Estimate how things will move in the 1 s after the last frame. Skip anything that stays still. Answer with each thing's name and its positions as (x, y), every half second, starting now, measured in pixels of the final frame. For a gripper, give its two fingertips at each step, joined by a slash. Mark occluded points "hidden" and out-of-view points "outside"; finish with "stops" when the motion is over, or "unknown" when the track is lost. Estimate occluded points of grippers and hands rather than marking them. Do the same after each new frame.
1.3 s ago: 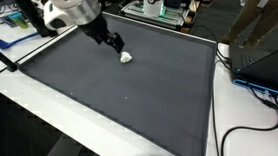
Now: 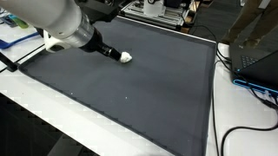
gripper: (100, 50)/(117, 58) (102, 52)/(118, 61) (106, 52)/(121, 60)

